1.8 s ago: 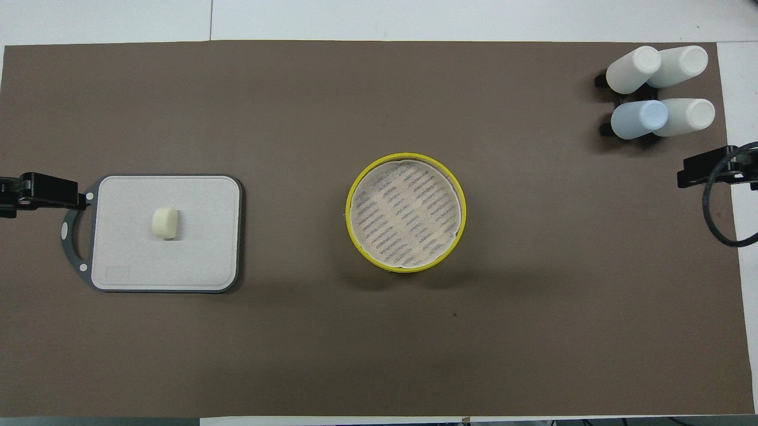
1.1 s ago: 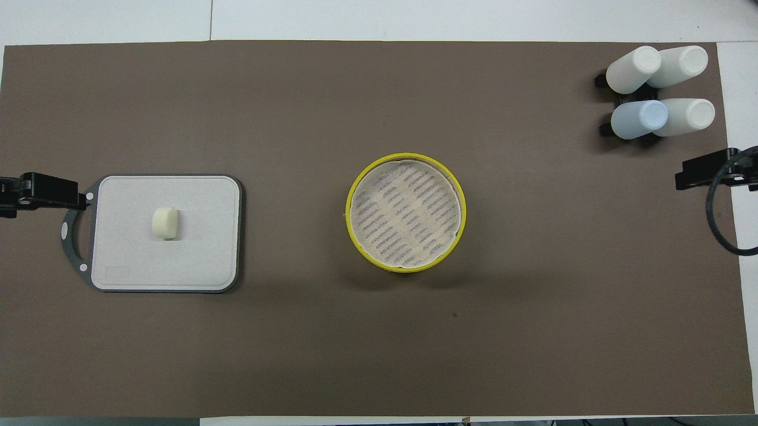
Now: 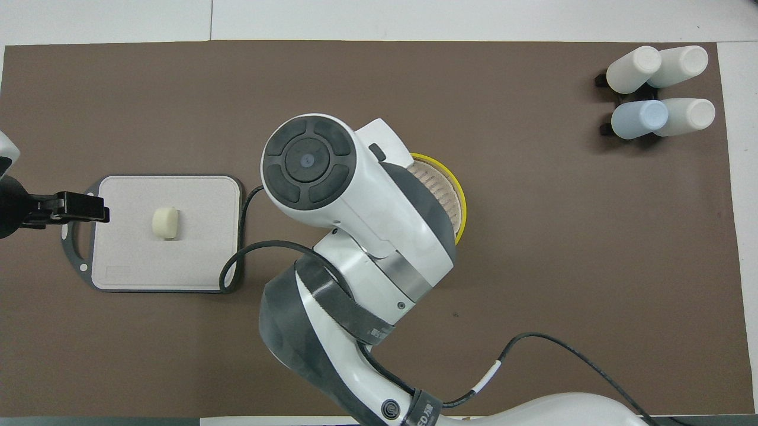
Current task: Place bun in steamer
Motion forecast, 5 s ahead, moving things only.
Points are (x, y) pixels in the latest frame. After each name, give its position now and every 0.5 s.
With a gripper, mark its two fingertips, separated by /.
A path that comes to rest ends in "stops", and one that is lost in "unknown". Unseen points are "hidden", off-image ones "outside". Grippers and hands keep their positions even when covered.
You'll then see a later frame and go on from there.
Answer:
small white bun: (166, 222) (166, 222) (166, 222) (166, 222) (166, 222) (166, 222) (205, 198) (296, 195) hidden hidden hidden
yellow-rimmed mesh steamer lid: (406, 212) (406, 212) (406, 212) (406, 212) (406, 212) (409, 213) (482, 183) (580, 164) (642, 173) (652, 186) (649, 192)
robot's left gripper: (102, 213)/(41, 220) (140, 228)/(88, 232) (171, 233)/(126, 234) (179, 221)/(136, 223) (177, 219)/(146, 220) (170, 219)/(157, 219) (181, 194)/(167, 196) (305, 181)/(290, 185) (392, 204)/(378, 208) (404, 209)/(390, 213) (414, 204)/(377, 215)
robot's right gripper: (378, 205)/(323, 199) (371, 215)/(324, 210) (368, 230)/(330, 227) (362, 229)/(338, 227) (360, 226)/(338, 224) (353, 222)/(347, 221) (385, 196)/(380, 196) (513, 170)/(508, 171) (606, 183)/(601, 184) (601, 209)/(596, 210) (599, 211)/(595, 212)

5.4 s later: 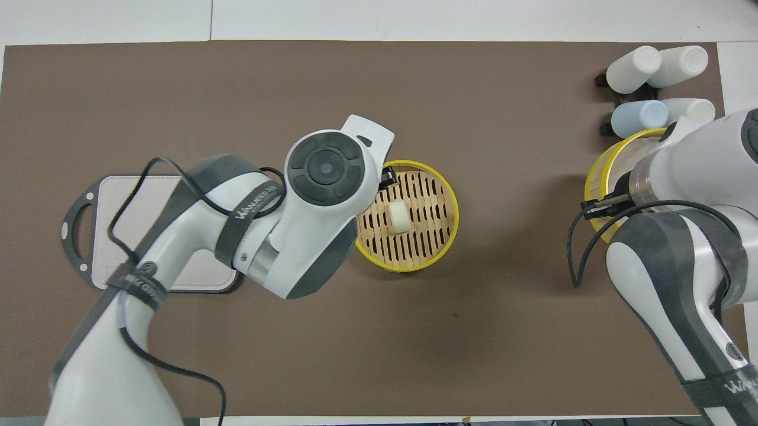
yellow-rimmed mesh steamer lid: (649, 192) (574, 185) (491, 186) (414, 200) (411, 198) (408, 204) (404, 207) stops
robot's left gripper: (377, 184)/(331, 201) (218, 157)/(163, 175) (120, 173)/(59, 183) (106, 187)/(43, 195) (109, 199)/(47, 207) (109, 199)/(47, 206) (107, 194)/(45, 201) stops
robot's right gripper: (599, 211)/(595, 212) (553, 204)/(548, 205) (395, 199)/(390, 199) (354, 200)/(350, 200) (356, 200)/(351, 200) (352, 207)/(347, 207) (347, 211)/(343, 210) (350, 214)/(345, 214) (353, 215)/(344, 215) (390, 190)/(345, 186) (529, 143)/(475, 137)

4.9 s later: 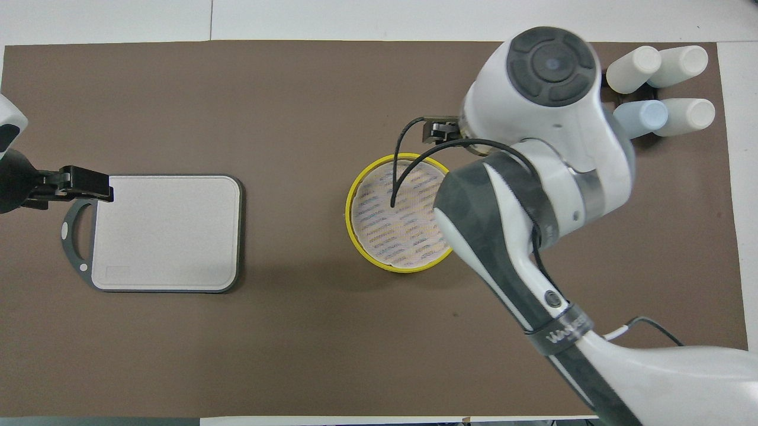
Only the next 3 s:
robot's right gripper: (493, 147)/(440, 143) (617, 160)/(554, 156) (688, 180)/(618, 175) (715, 170)/(645, 165) (722, 191)/(650, 185) outside/(697, 182) outside/(697, 178)

